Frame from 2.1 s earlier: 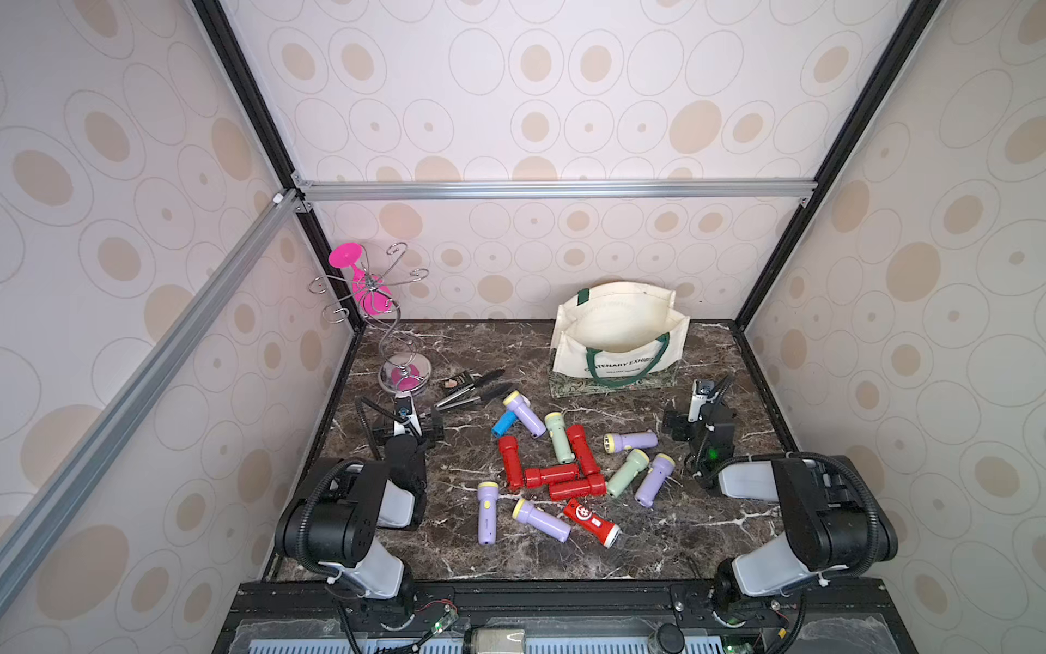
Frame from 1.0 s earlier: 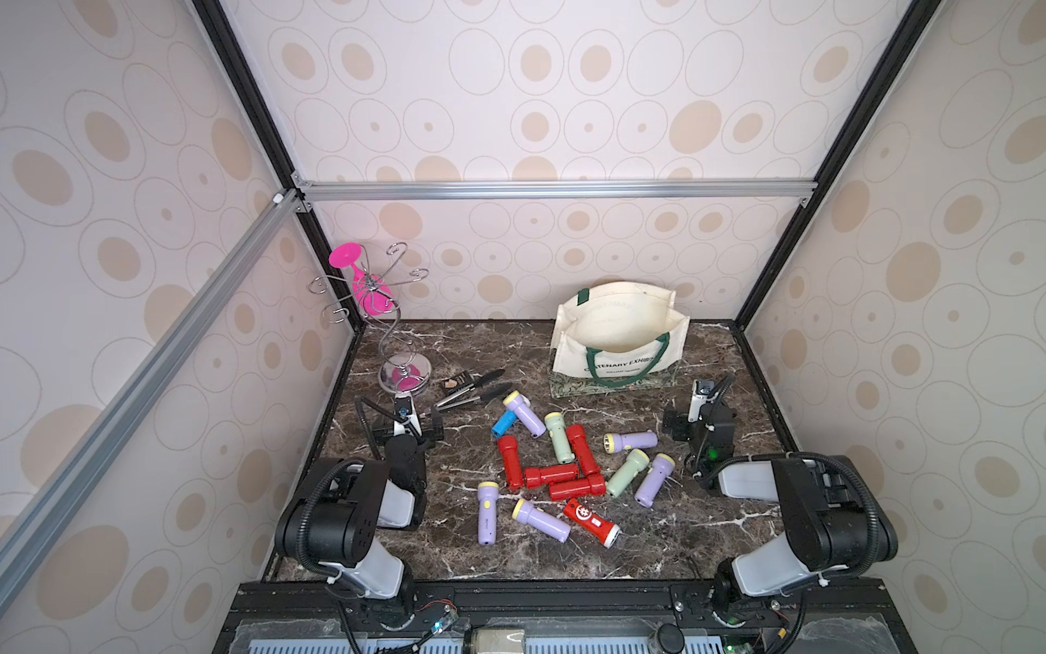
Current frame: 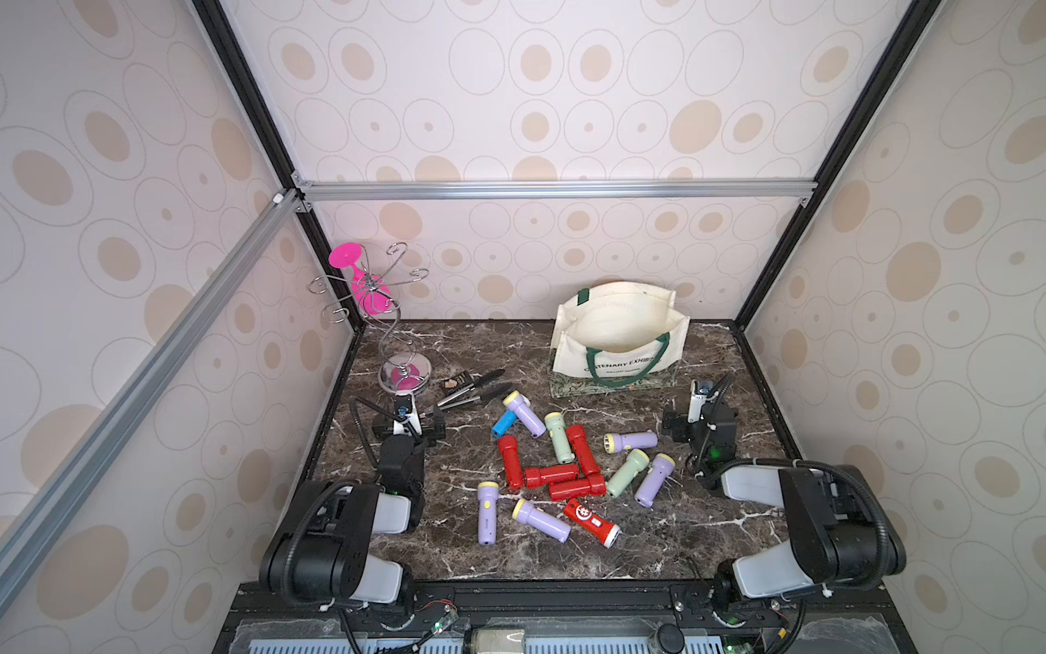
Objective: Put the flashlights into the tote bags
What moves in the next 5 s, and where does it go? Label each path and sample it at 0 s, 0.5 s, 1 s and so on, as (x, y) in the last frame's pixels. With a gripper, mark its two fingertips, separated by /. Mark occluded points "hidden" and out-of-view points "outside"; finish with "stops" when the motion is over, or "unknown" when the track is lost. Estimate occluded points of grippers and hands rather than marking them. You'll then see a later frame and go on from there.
purple flashlight: (487, 512) (487, 512) (487, 512) (487, 512) (487, 512) (486, 512) (483, 508) (496, 474) (529, 414) (542, 410) (554, 405)
robot's left gripper: (393, 404)/(435, 400) (402, 395)/(441, 384) (452, 439)/(486, 421) (461, 494)/(499, 478) (471, 510)/(502, 499) (474, 518)/(496, 510) (479, 511)/(491, 506) (491, 472)/(502, 466) (530, 411)/(540, 404) (553, 403)/(561, 395) (558, 404)/(564, 396)
robot's right gripper: (667, 407)/(706, 407) (677, 382)/(719, 388) (621, 439)/(662, 436) (601, 451)/(637, 438) (597, 448)/(631, 433) (595, 443)/(629, 428) (592, 435)/(625, 419) (593, 430)/(621, 419) (574, 420)/(589, 416) (562, 421)/(575, 417) (558, 423)/(571, 416)

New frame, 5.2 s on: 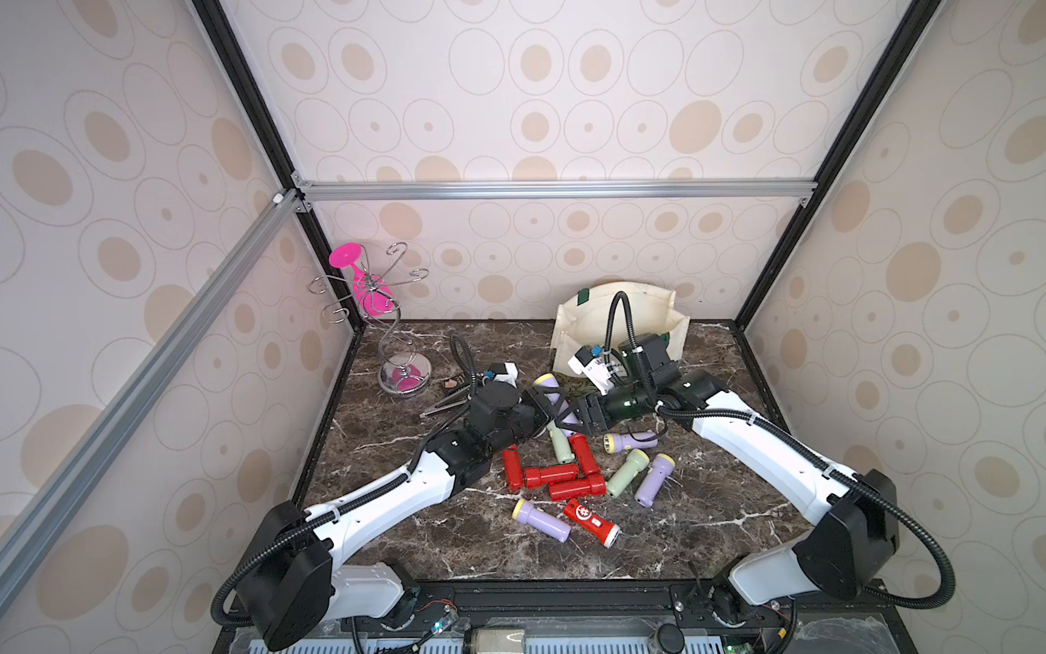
purple flashlight: (559, 404) (561, 402) (562, 401) (580, 384) (597, 342) (613, 299) (619, 320) hidden hidden hidden hidden
robot's left gripper: (559, 404)/(566, 395) (563, 403)/(569, 394) (560, 407)/(574, 387) (541, 402)/(560, 377) (525, 408)/(551, 390) (521, 420)/(551, 410) (520, 418)/(552, 410) (507, 424)/(539, 417) (494, 430)/(528, 423) (487, 449)/(521, 440) (483, 456)/(520, 447)
robot's right gripper: (557, 423)/(570, 416) (560, 423)/(568, 417) (562, 420)/(570, 415) (579, 404)/(590, 401) (605, 347)/(618, 346) (602, 318)/(616, 317) (611, 335)/(624, 335) (607, 348)/(620, 347) (607, 352)/(620, 352) (600, 345)/(630, 343) (595, 323)/(633, 317)

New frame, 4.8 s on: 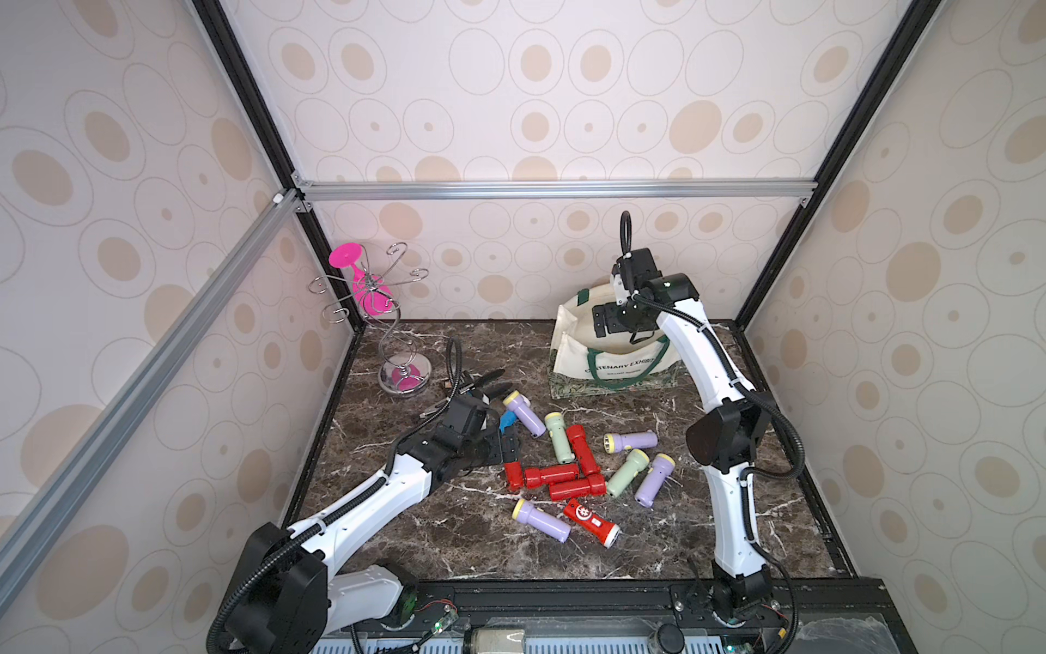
red flashlight: (512, 461) (512, 461) (512, 461) (511, 459) (510, 450) (509, 441) (511, 427) (522, 396) (531, 379) (534, 375) (547, 370)
robot's left gripper: (485, 451)/(521, 442) (483, 468)/(518, 460) (489, 477)/(516, 469) (500, 465)/(521, 459) (504, 463)/(516, 459) (507, 451)/(519, 446) (510, 427)/(520, 423) (525, 393)/(533, 389) (535, 375)/(540, 370) stops
robot's right gripper: (595, 328)/(632, 324) (587, 325)/(628, 316) (571, 364)/(611, 351) (572, 386)/(612, 376) (570, 392)/(610, 384) (568, 399)/(607, 391) (555, 390)/(585, 388) (547, 377)/(568, 379) (536, 391)/(551, 395) (525, 398)/(536, 399) (527, 398)/(534, 397)

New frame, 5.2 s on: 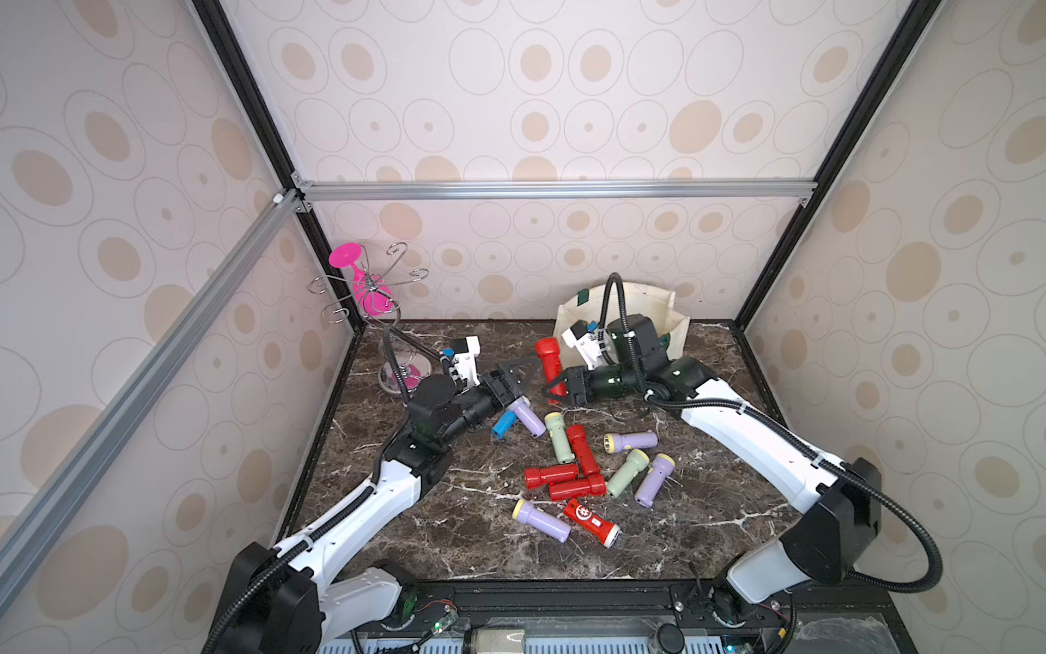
red flashlight: (552, 368) (604, 311) (620, 298) (613, 317) (604, 337) hidden hidden hidden hidden hidden hidden
robot's left gripper: (525, 378)/(538, 363) (511, 399)/(536, 386) (508, 400)/(537, 388) (507, 402)/(536, 391) (504, 409)/(534, 398) (503, 411)/(533, 400) (501, 418)/(531, 407) (500, 421)/(529, 407) (519, 431)/(542, 417) (527, 427)/(546, 413) (527, 426)/(541, 414)
robot's right gripper: (544, 391)/(553, 391) (605, 331)/(616, 332) (609, 314)/(621, 315) (603, 338)/(615, 339) (601, 348)/(613, 347) (591, 348)/(620, 346) (596, 322)/(630, 319) (594, 339)/(631, 334) (599, 387)/(632, 383) (596, 401)/(627, 395) (596, 401)/(626, 393)

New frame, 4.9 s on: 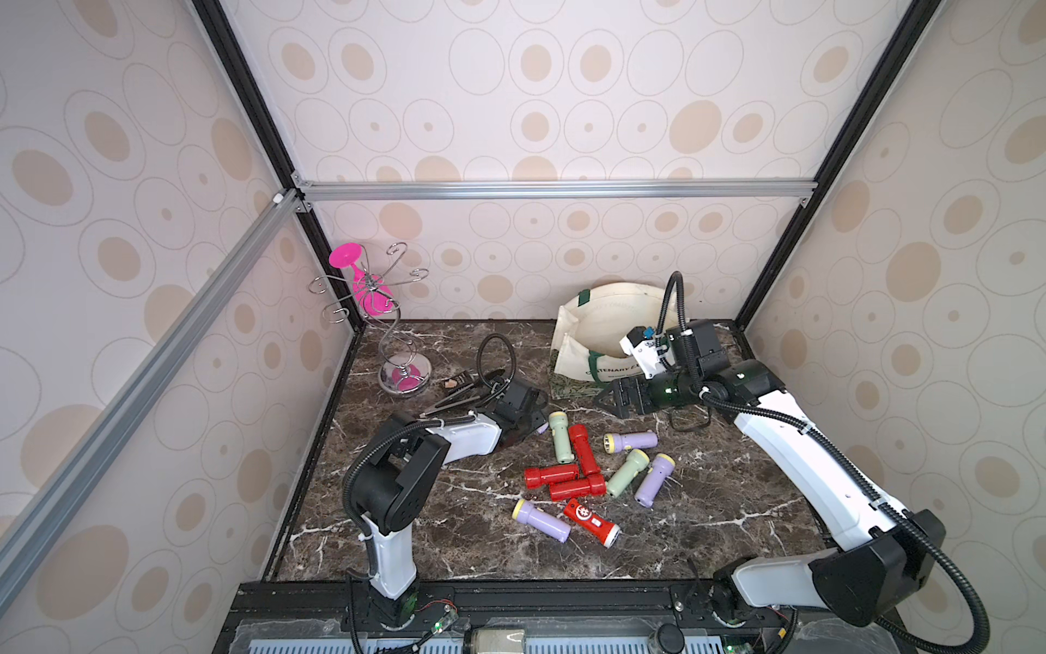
purple flashlight: (529, 414) (531, 418) (533, 423) (557, 415) (582, 406) (606, 397) (608, 397) (607, 396) (619, 380) (621, 358) (619, 336)
robot's left gripper: (528, 424)/(541, 413) (529, 426)/(538, 419) (538, 430)/(549, 423) (562, 409)/(572, 405) (600, 403)/(608, 403) (617, 410)/(624, 412) (620, 411)/(627, 412) (618, 410)/(629, 412) (600, 412)/(622, 414) (574, 412)/(602, 414) (556, 418)/(589, 420)
robot's right gripper: (596, 401)/(626, 394) (598, 401)/(628, 393) (601, 399)/(631, 391) (604, 390)/(631, 388) (594, 381)/(615, 384) (591, 381)/(606, 384) (593, 381)/(602, 382) (594, 380)/(604, 381) (610, 368)/(623, 368) (620, 310)/(636, 309) (611, 298)/(627, 297)

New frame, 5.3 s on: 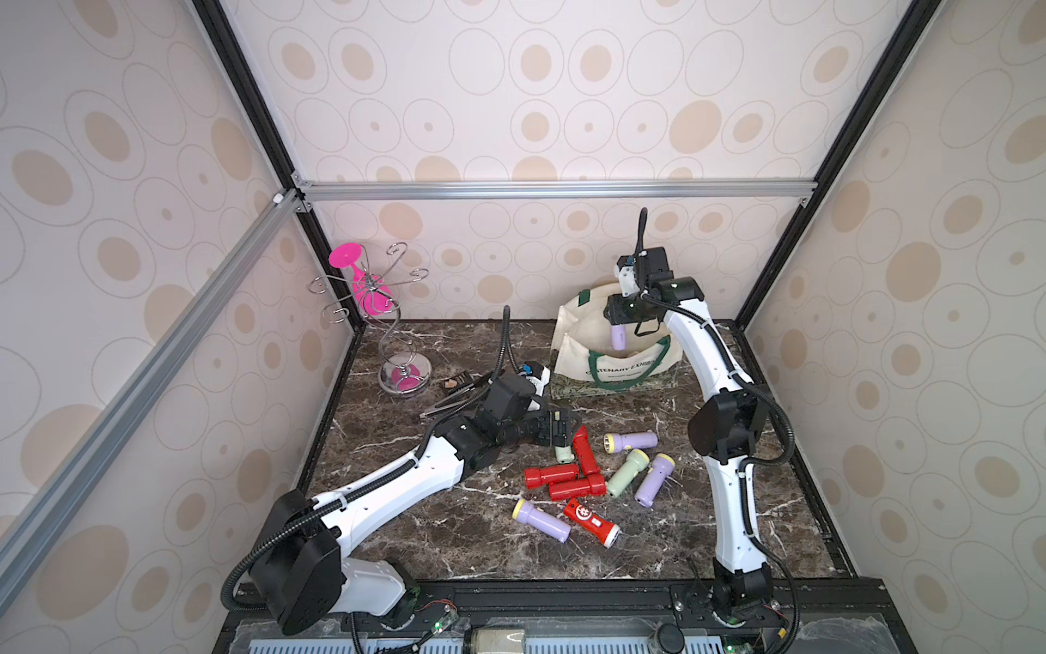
blue flashlight: hidden hidden hidden hidden hidden (512, 417) (512, 419) (512, 420) (538, 412) (565, 404) (587, 397)
robot's left gripper: (545, 419)/(580, 421) (524, 427)/(560, 425) (516, 432)/(552, 428) (514, 440)/(549, 438) (510, 446)/(545, 442) (495, 426)/(529, 420) (498, 419)/(530, 416) (500, 423)/(524, 423) (511, 425)/(520, 425) (541, 415)/(550, 415) (595, 406)/(602, 407)
robot's right gripper: (605, 313)/(620, 312) (601, 332)/(616, 331) (600, 340)/(618, 338) (603, 319)/(632, 315) (607, 360)/(642, 355) (603, 409)/(635, 403) (598, 407)/(629, 401) (594, 402)/(624, 397) (594, 401)/(623, 396) (592, 393)/(617, 393) (589, 373)/(608, 380)

